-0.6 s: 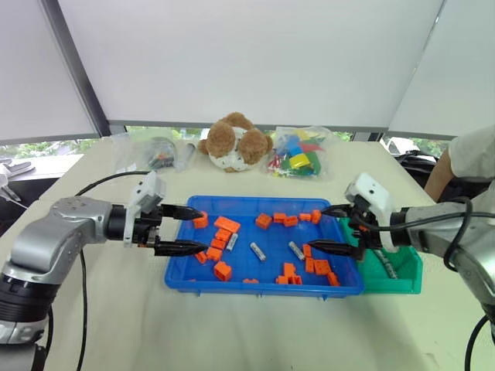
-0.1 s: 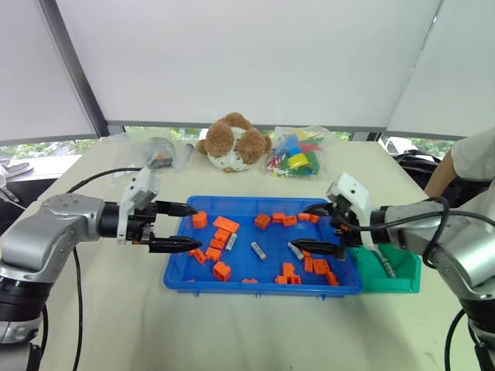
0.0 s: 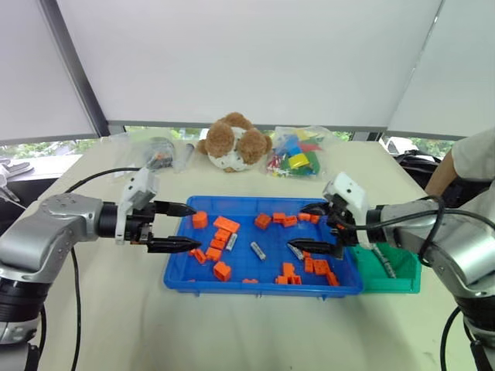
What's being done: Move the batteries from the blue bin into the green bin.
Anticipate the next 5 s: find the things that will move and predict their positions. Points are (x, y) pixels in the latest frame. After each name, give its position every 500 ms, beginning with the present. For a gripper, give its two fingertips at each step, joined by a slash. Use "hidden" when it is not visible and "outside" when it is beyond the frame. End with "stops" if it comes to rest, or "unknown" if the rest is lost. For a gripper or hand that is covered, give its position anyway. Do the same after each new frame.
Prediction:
grey battery: (231, 241) (231, 241) (231, 241) (231, 241) (231, 241) (236, 235) (281, 214) (368, 230) (364, 254) hidden hidden
left gripper: (197, 211)/(203, 244) (192, 206)/(199, 239) (189, 202)/(196, 234) (191, 203)/(198, 235) (192, 207)/(199, 240) (193, 208)/(200, 241) (197, 207)/(204, 240) (204, 209)/(210, 242) (206, 208)/(212, 240) stops
right gripper: (299, 210)/(287, 242) (272, 217)/(259, 246) (248, 224)/(236, 251) (241, 231)/(229, 257) (234, 232)/(223, 254) (237, 229)/(227, 246) (280, 214)/(273, 222) (368, 218)/(353, 230) (350, 211)/(330, 233) (274, 231)/(258, 257) (266, 240)/(252, 264)

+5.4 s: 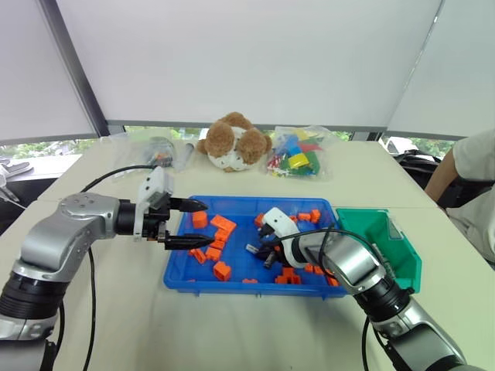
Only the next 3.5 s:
grey battery: hidden (364, 254) (368, 263) (374, 277) hidden hidden (374, 277) (374, 277)
grey battery: (255, 250) (343, 204) (368, 245) hidden hidden hidden (368, 245) (369, 244)
grey battery: hidden (295, 250) (295, 250) (295, 250) (295, 250) (306, 245) (364, 221) (380, 245)
right gripper: (261, 247)/(254, 254) (348, 202)/(343, 209) (372, 212)/(355, 238) (297, 218)/(282, 242) (288, 233)/(278, 255) (301, 240)/(295, 246) (358, 215)/(351, 220) (370, 203)/(349, 219)

